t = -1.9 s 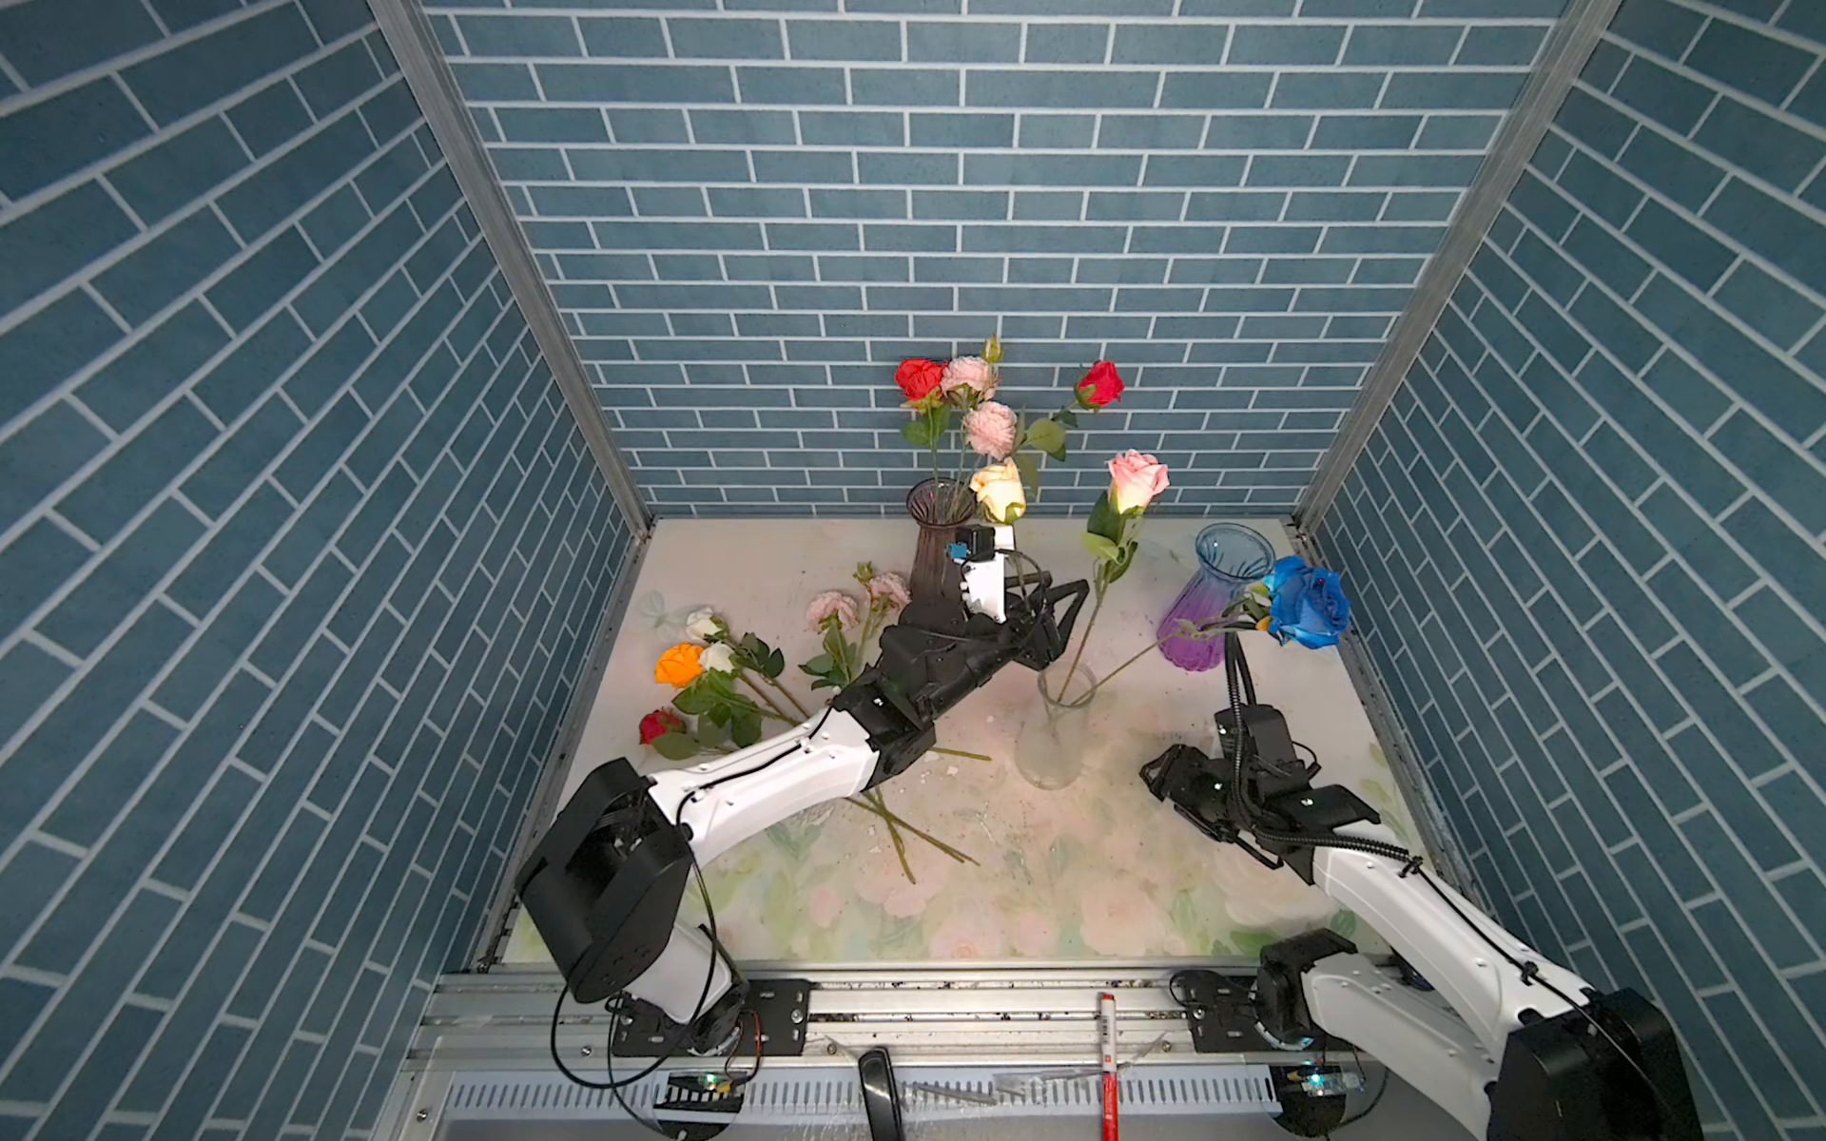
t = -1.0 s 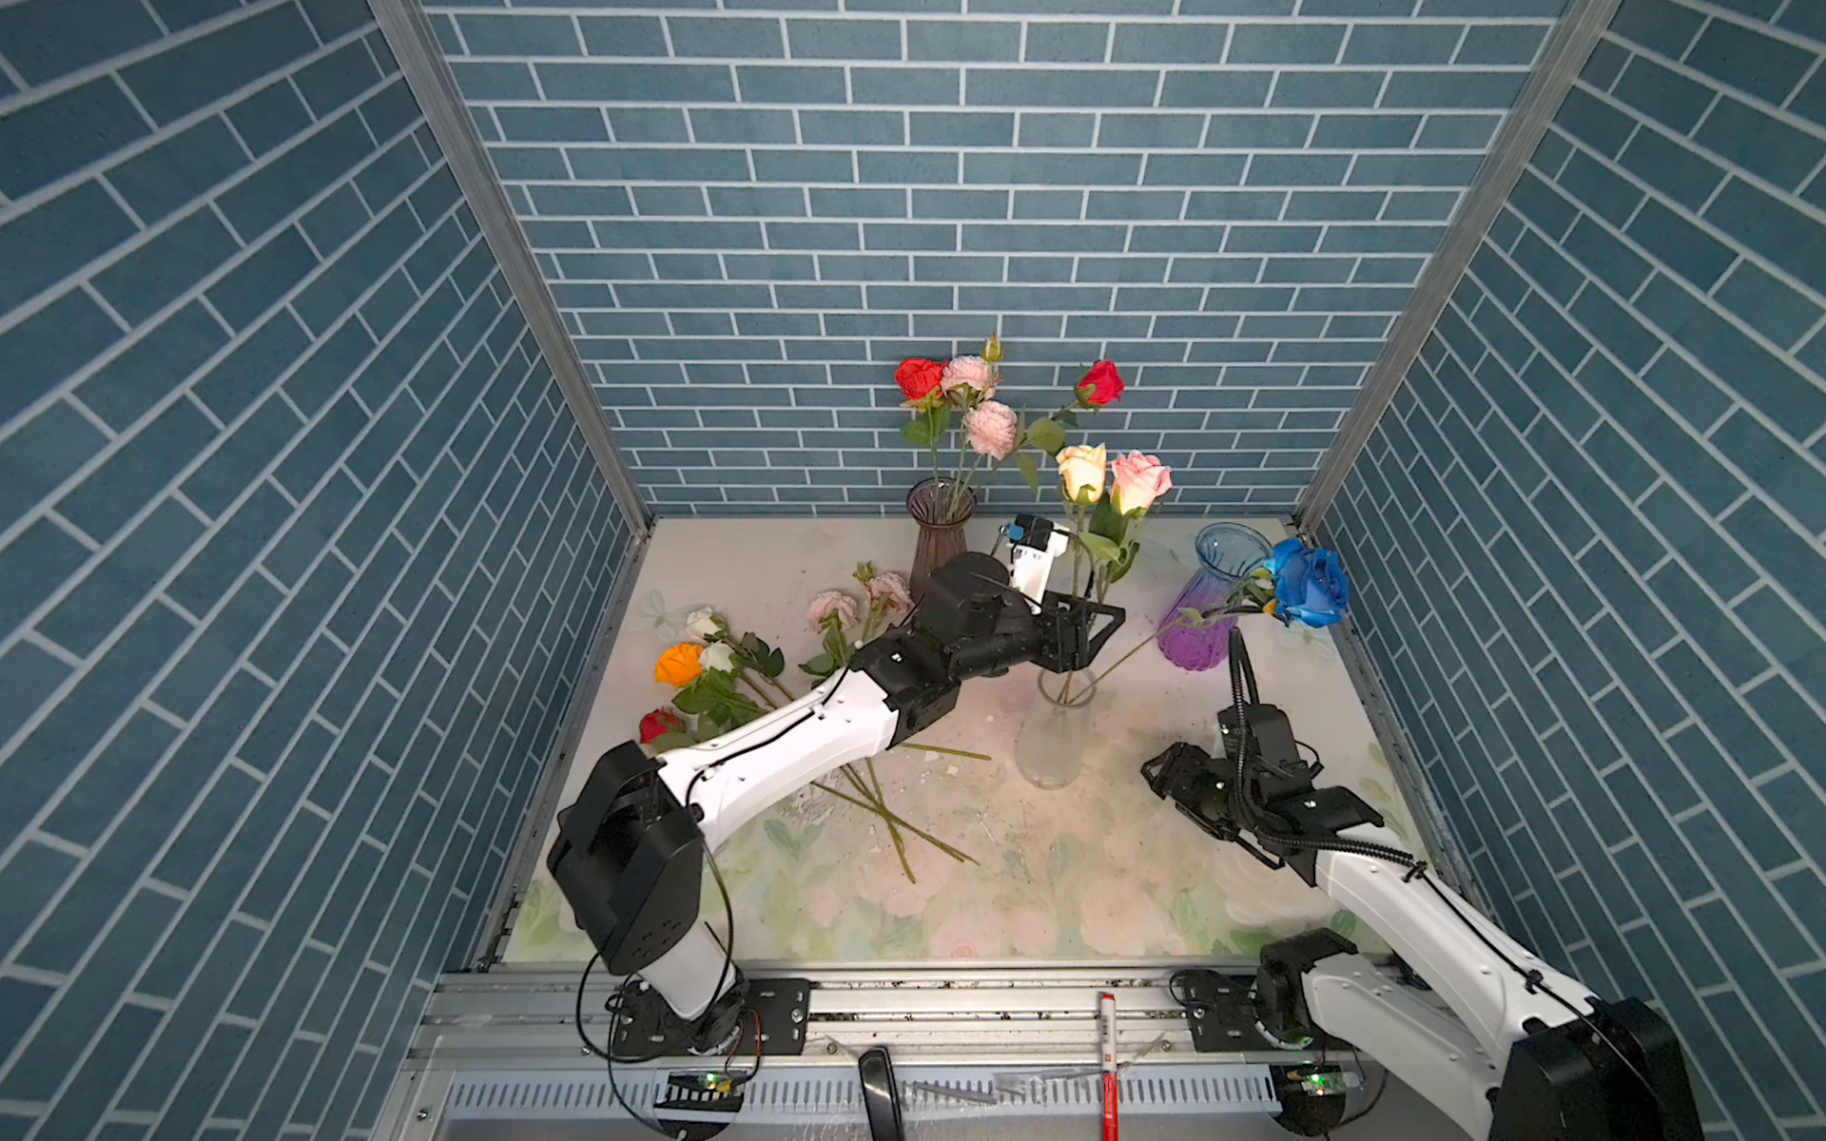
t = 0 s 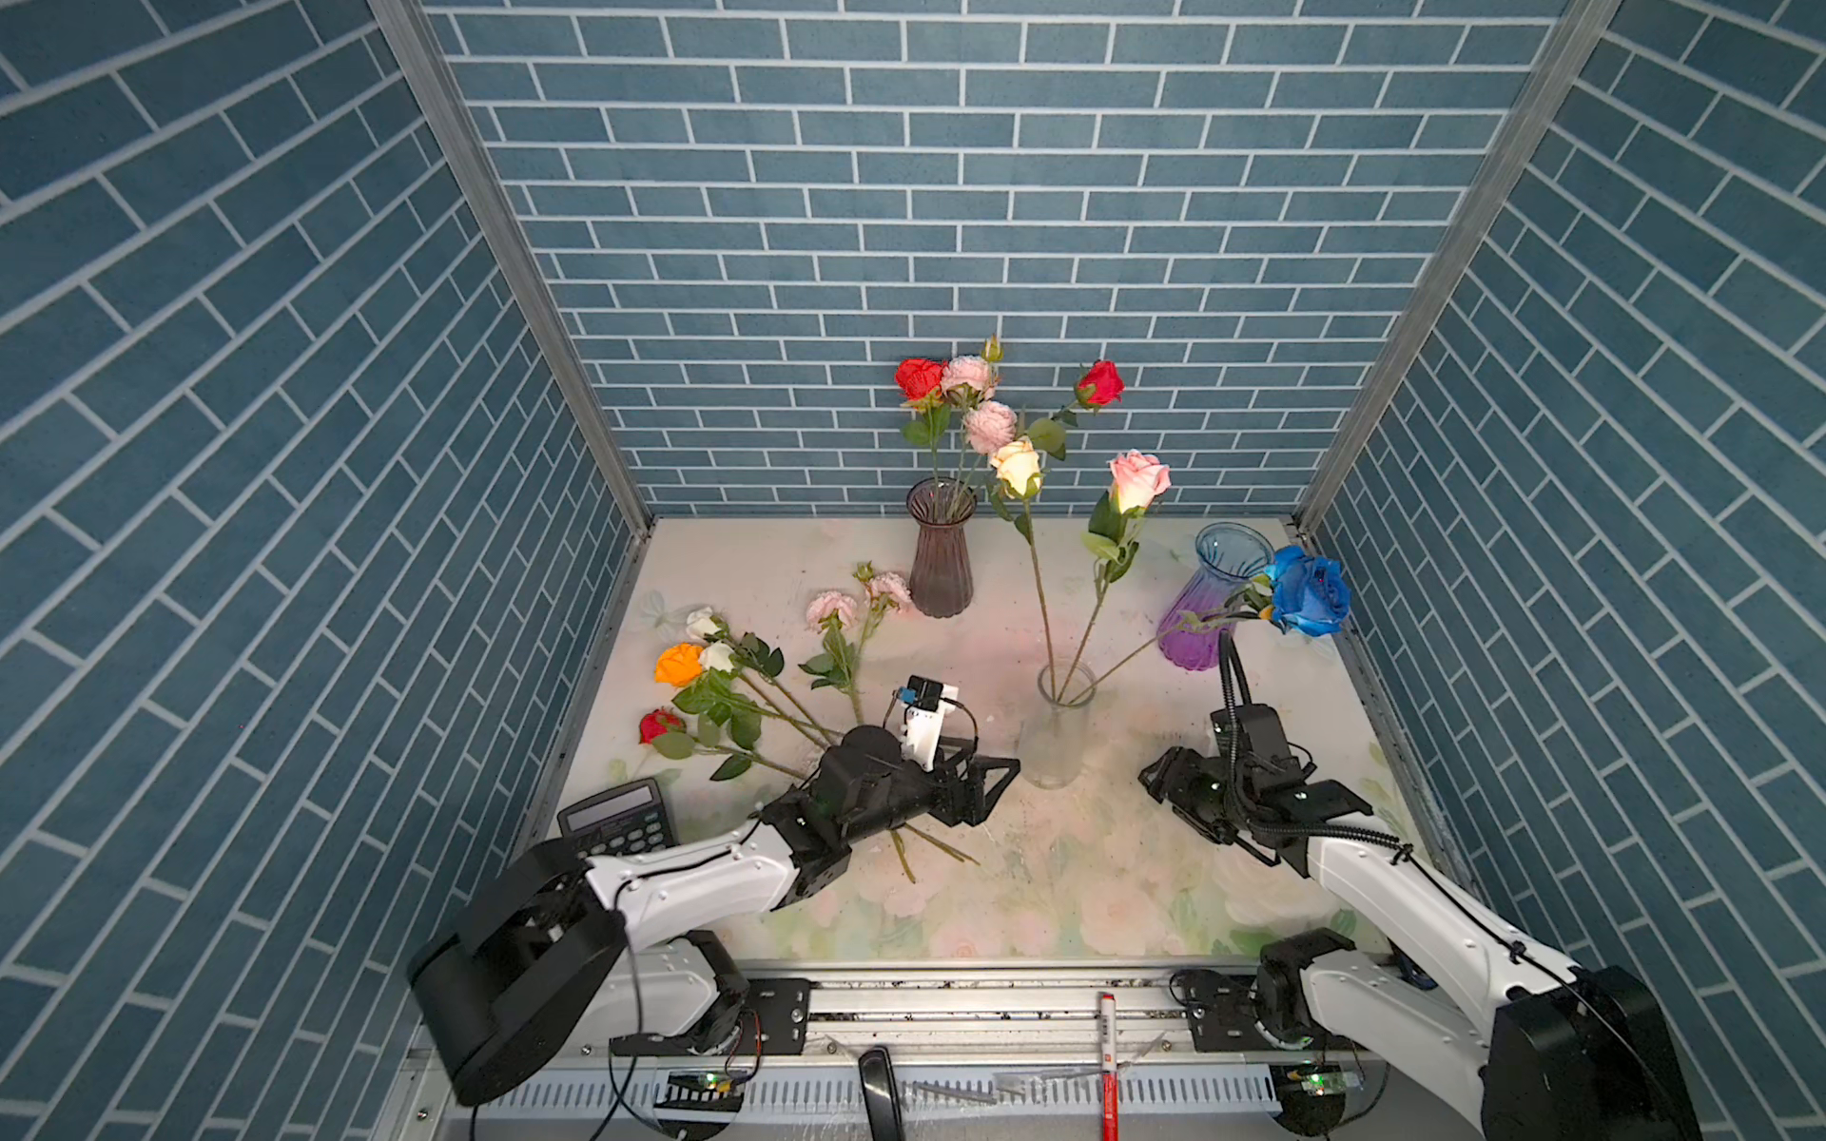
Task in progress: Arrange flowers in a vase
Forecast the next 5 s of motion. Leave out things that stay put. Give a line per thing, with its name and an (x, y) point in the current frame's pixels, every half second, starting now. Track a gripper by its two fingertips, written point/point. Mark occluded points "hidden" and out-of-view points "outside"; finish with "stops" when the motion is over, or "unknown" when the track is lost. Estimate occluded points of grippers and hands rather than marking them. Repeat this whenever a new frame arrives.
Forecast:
clear glass vase: (1056, 727) (1056, 727) (1056, 727) (1058, 726) (1065, 722) (1077, 715) (1096, 705) (1101, 694) (1123, 656) (1118, 619) (1126, 600)
cream rose: (1030, 542) (1030, 542) (1030, 542) (1031, 541) (1037, 536) (1055, 526) (1081, 516) (1084, 508) (1145, 471) (1143, 435) (1141, 422)
single pink rose: (1110, 548) (1110, 548) (1112, 548) (1114, 547) (1119, 543) (1135, 537) (1161, 531) (1161, 520) (1222, 490) (1220, 458) (1210, 431)
blue rose: (1258, 610) (1258, 610) (1260, 610) (1262, 610) (1266, 606) (1278, 597) (1298, 590) (1304, 585) (1352, 563) (1322, 492) (1322, 471)
robot's left gripper: (976, 747)/(1019, 768) (1024, 732)/(1069, 764) (1042, 718)/(1099, 775) (1034, 702)/(1097, 753) (1047, 682)/(1091, 714) (1066, 670)/(1110, 702) (1082, 662)/(1126, 698) (1087, 658)/(1128, 693) (1113, 617)/(1152, 653) (1105, 575)/(1143, 605) (1126, 559)/(1162, 589)

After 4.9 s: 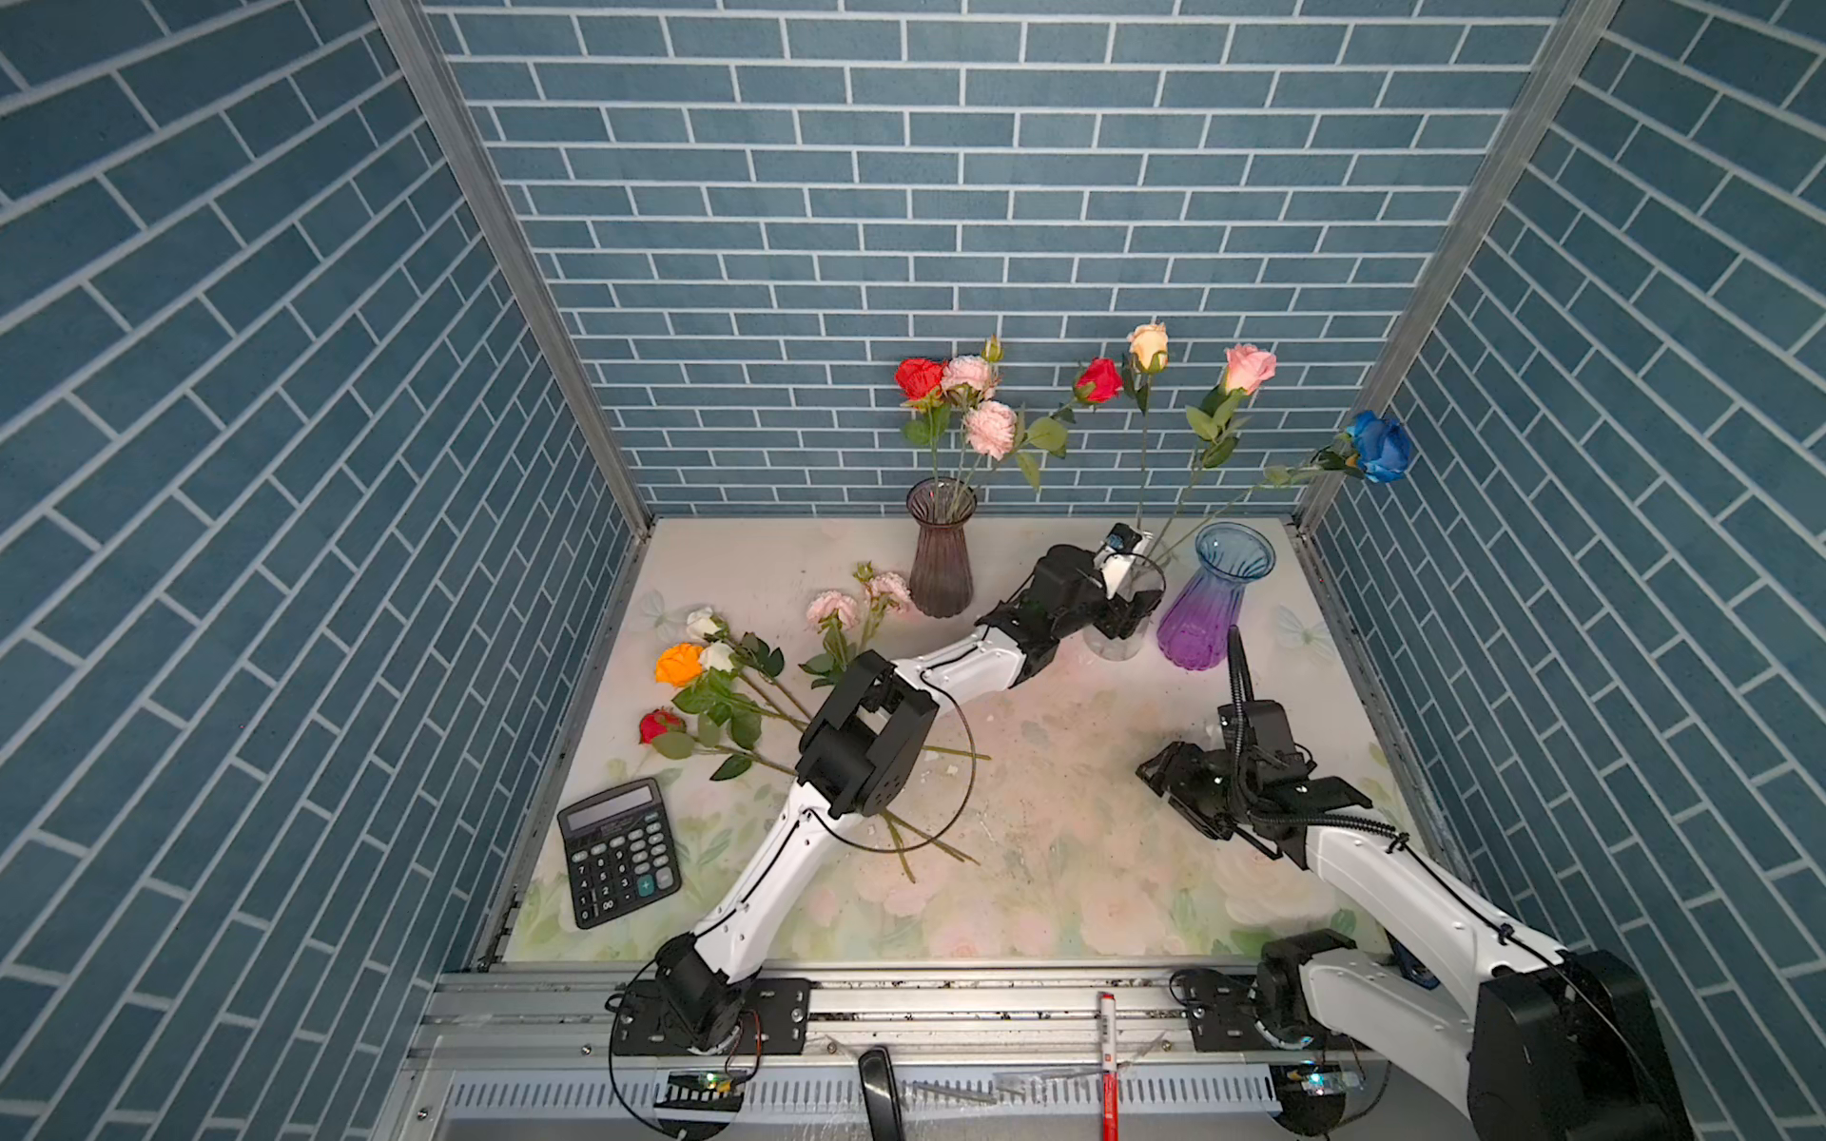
purple and blue glass vase: (1213, 596) (1213, 596) (1213, 596) (1213, 596) (1213, 596) (1213, 596) (1213, 596) (1213, 596) (1250, 607) (1183, 672) (1077, 724)
robot's left gripper: (1122, 562)/(1158, 592) (1127, 561)/(1162, 590) (1111, 572)/(1157, 612) (1080, 588)/(1136, 633) (1005, 743)/(1058, 792) (1005, 726)/(1057, 781) (1007, 728)/(1059, 784) (1007, 731)/(1059, 786) (1008, 730)/(1059, 786) (975, 725)/(1032, 773) (932, 718)/(994, 755)
robot's right gripper: (1139, 772)/(1169, 798) (1139, 772)/(1169, 798) (1140, 772)/(1170, 798) (1145, 775)/(1175, 802) (1243, 655)/(1264, 692) (1293, 573)/(1305, 605) (1277, 546)/(1287, 575) (1242, 566)/(1251, 586) (1286, 596)/(1289, 600) (1235, 667)/(1239, 671) (1108, 710)/(1112, 712)

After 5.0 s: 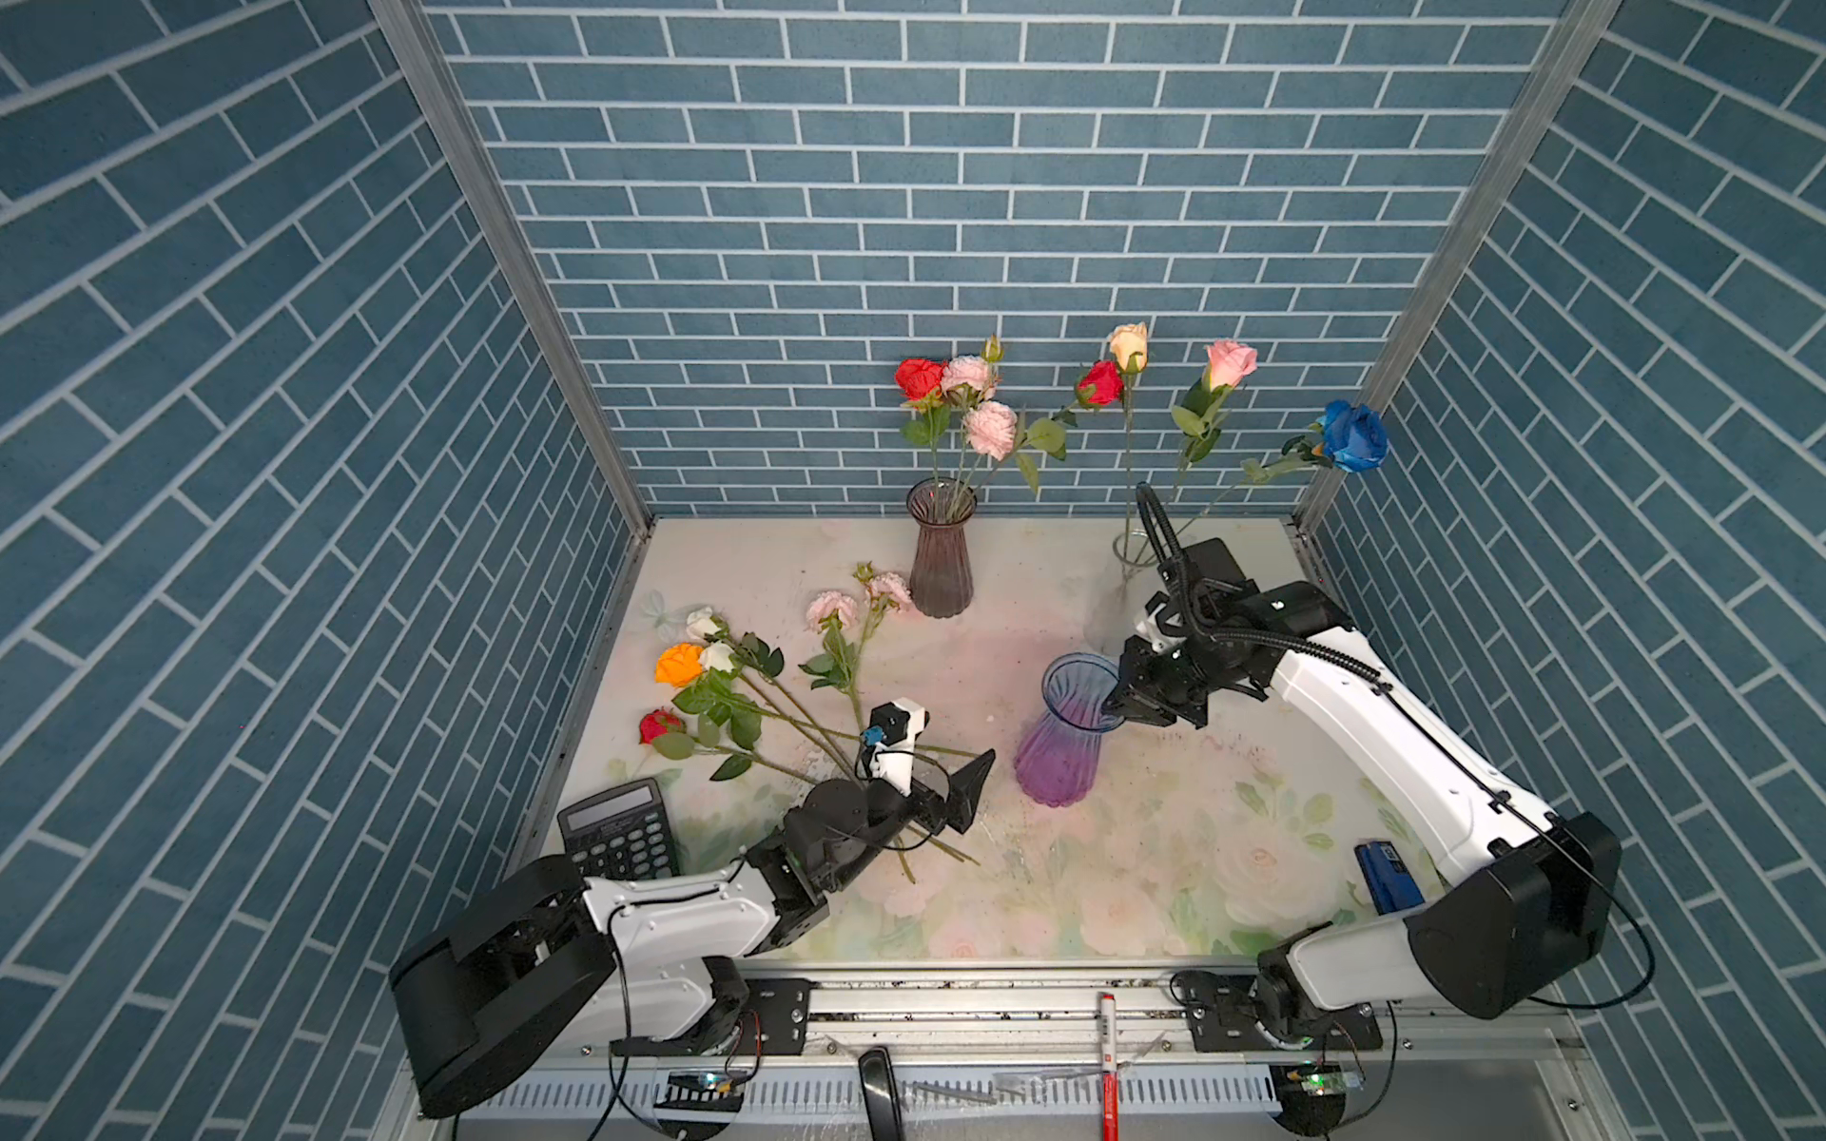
robot's right gripper: (1104, 709)/(1108, 712) (1070, 675)/(1099, 689) (1180, 626)/(1203, 640) (1114, 615)/(1131, 620) (1085, 566)/(1097, 570) (1096, 578)/(1110, 582) (1094, 586)/(1106, 589) (1078, 627)/(1079, 627) (1075, 608)/(1075, 608) (1070, 608)/(1070, 608) (1093, 615)/(1093, 615)

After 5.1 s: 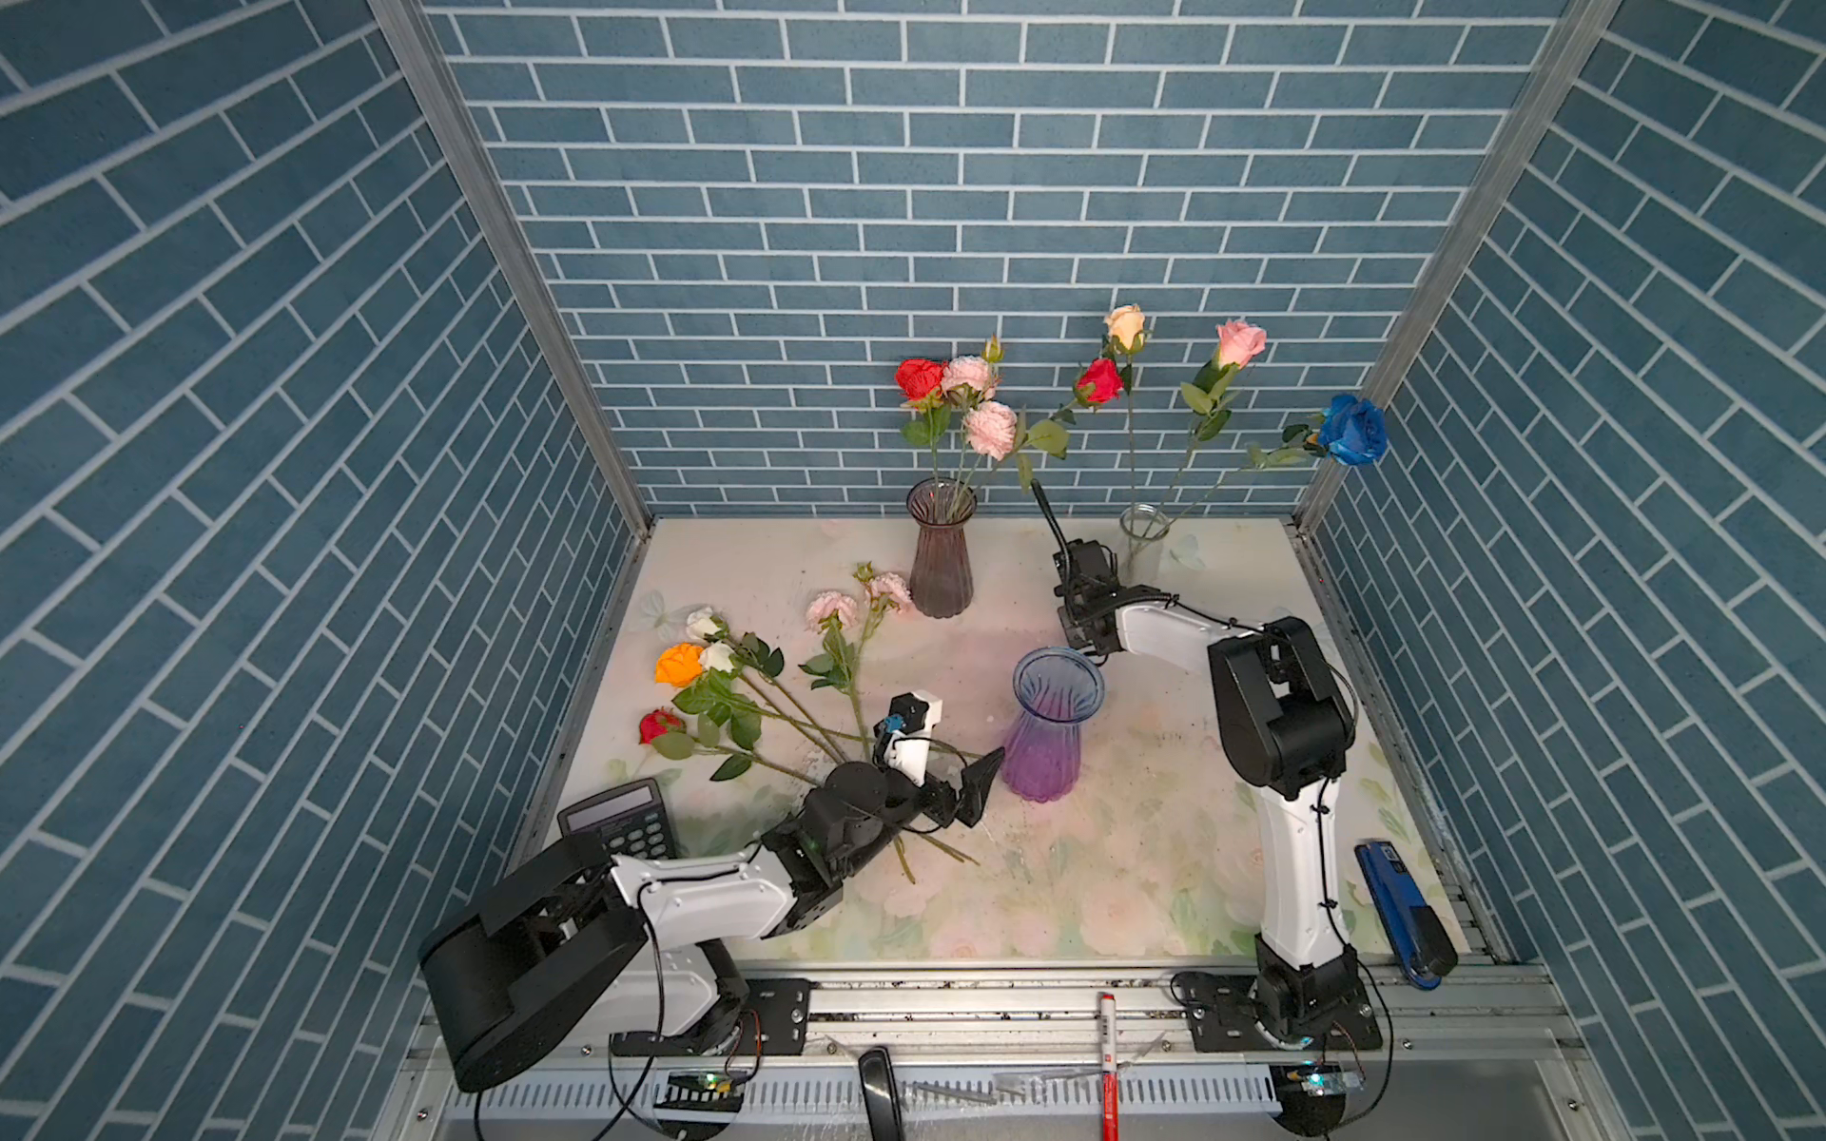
clear glass vase: (1133, 565) (1144, 562) (1184, 559) (1198, 559) stops
cream rose: (1127, 402) (1127, 402) (1155, 405) (1170, 407) (1179, 411) stops
single pink rose: (1207, 408) (1207, 396) (1244, 388) (1256, 388) stops
blue rose: (1304, 454) (1321, 431) (1355, 394) (1372, 391) stops
pink two-bloom flower stem with bud: (856, 667) (856, 667) (856, 667) (856, 667) (856, 667) (856, 667) (856, 667) (856, 667) (856, 667) (857, 671) (859, 623)
robot's left gripper: (941, 715)/(1002, 752) (941, 715)/(1002, 752) (941, 715)/(1002, 752) (941, 715)/(1002, 752) (941, 715)/(1002, 752) (941, 715)/(1002, 752) (922, 711)/(986, 733) (803, 664)/(866, 639) (819, 710)/(863, 700) (850, 710)/(880, 703) (825, 690)/(828, 688)
robot's right gripper: (1098, 614)/(1098, 614) (1121, 608)/(1121, 608) (1150, 616)/(1150, 616) (1162, 623)/(1162, 623) (1178, 627)/(1178, 627) (1167, 629)/(1167, 629) (1188, 602)/(1188, 602) (1197, 749)/(1217, 759) (1173, 759)/(1200, 778) stops

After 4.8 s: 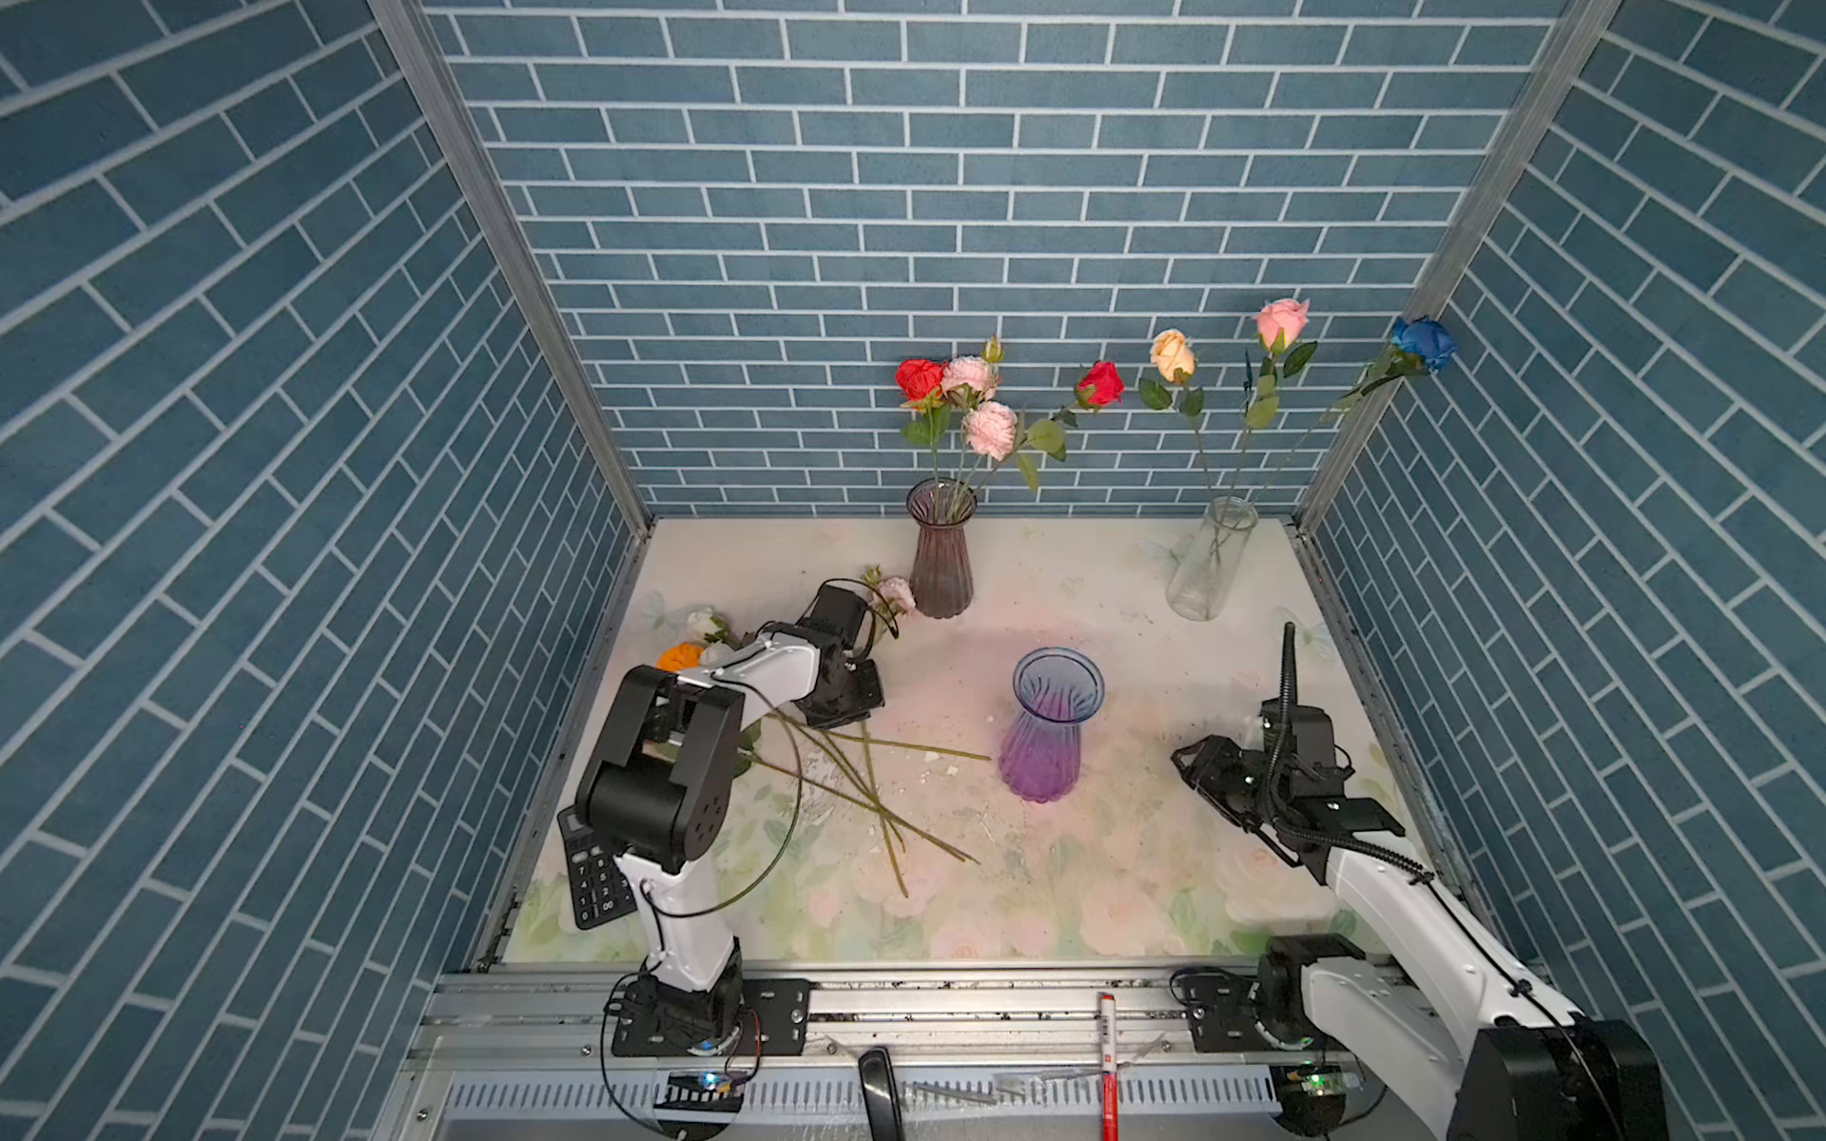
pink two-bloom flower stem with bud: (859, 676) (859, 542) (914, 431) (1035, 471) (1092, 586) (1090, 554) (1101, 550) stops
white rose: (767, 685) (767, 685) (767, 685) (767, 685) (767, 685) (767, 685) (767, 685) (767, 685) (775, 660) (828, 553) (927, 417)
robot's left gripper: (862, 712)/(865, 711) (803, 595)/(806, 593) (956, 533)/(960, 534) (1036, 514)/(1041, 517) (1010, 528)/(1076, 578) (829, 621)/(878, 617) (793, 719)/(830, 705) (772, 711)/(805, 697) (792, 701)/(795, 700) (823, 594)/(825, 593) (954, 471)/(957, 472)

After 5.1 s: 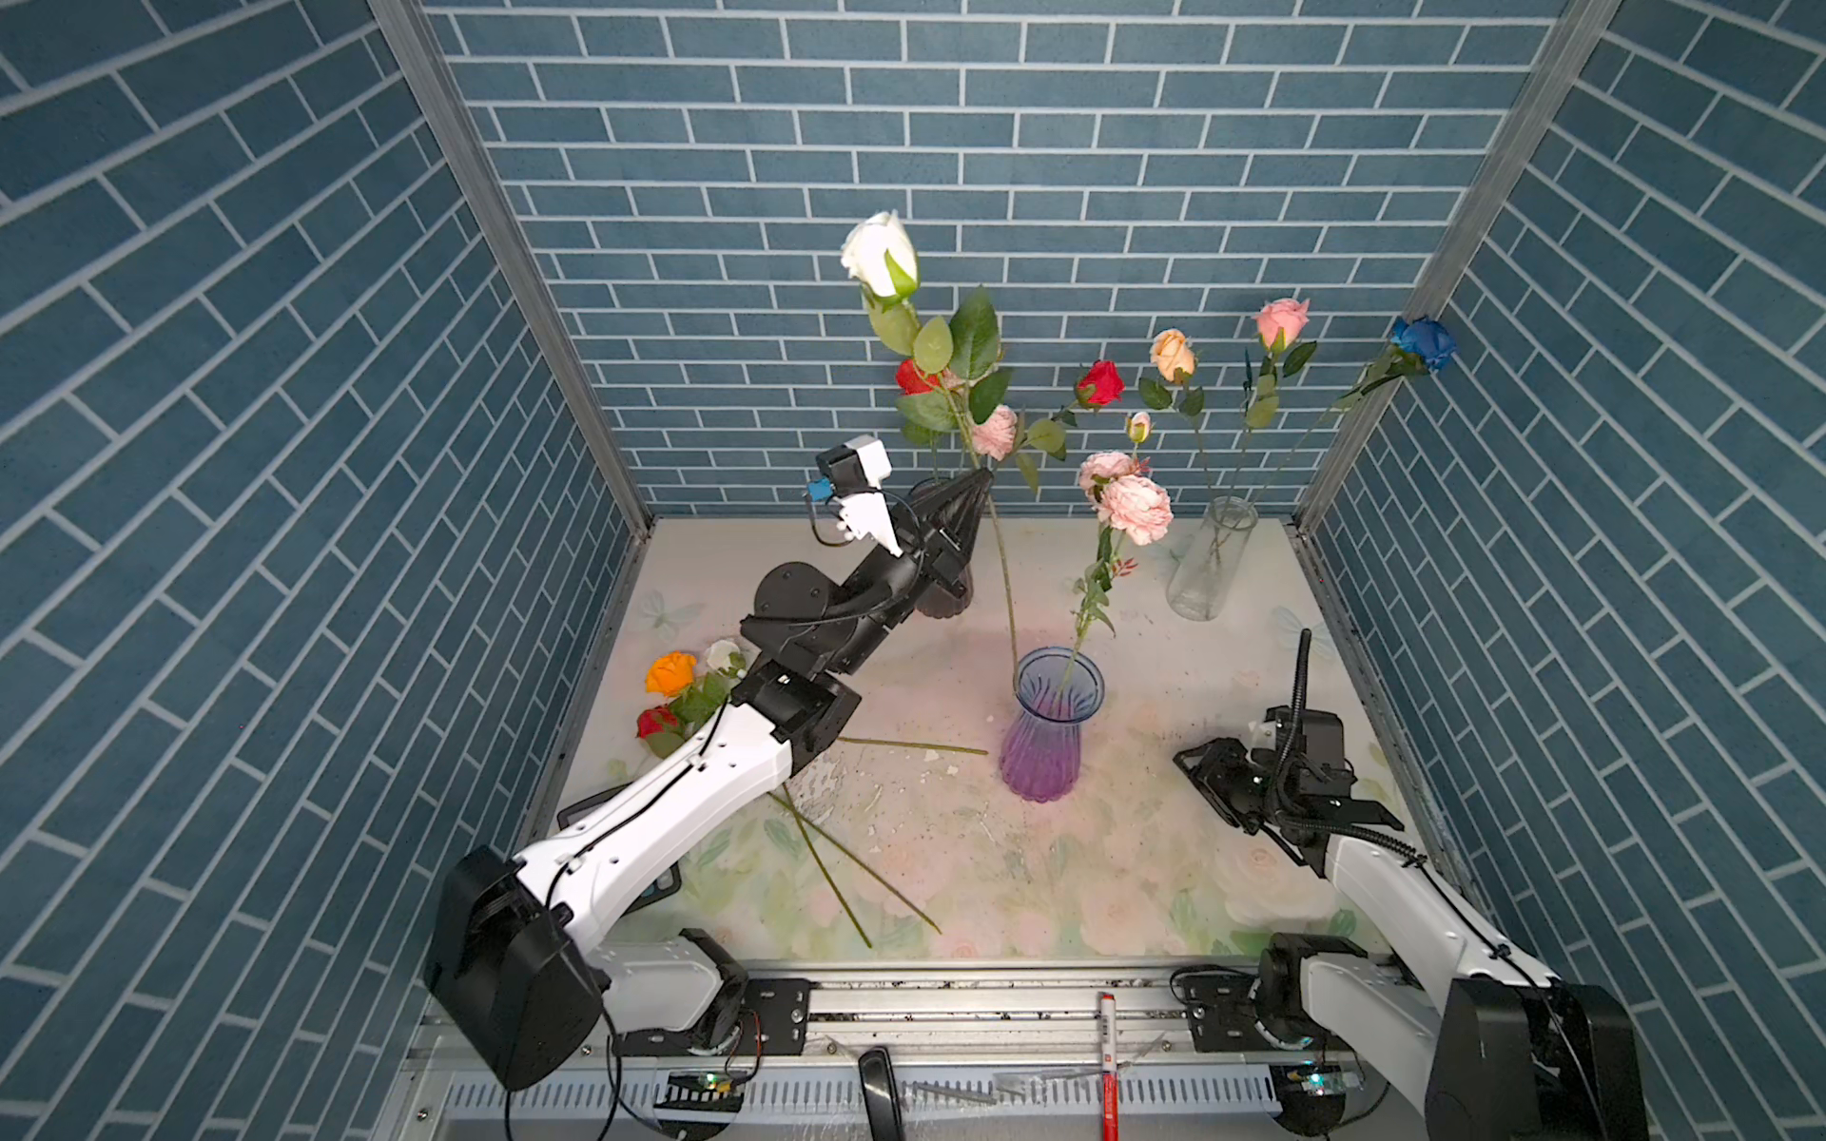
white rose: (947, 391) (1033, 391) (1033, 433) (1023, 561) (967, 588) stops
red rose: (736, 776) (736, 776) (736, 776) (736, 776) (736, 776) (736, 776) (736, 776) (736, 776) (742, 770) (710, 679) (886, 427)
robot's left gripper: (985, 472)/(987, 473) (1058, 486)/(1060, 488) (1070, 494)/(1073, 496) (1002, 557)/(1070, 583) (781, 685)/(849, 663) (759, 754)/(792, 738) (750, 771)/(772, 752) (740, 778)/(752, 765) (750, 782)/(752, 780) (722, 676)/(725, 674) (822, 460)/(825, 458)

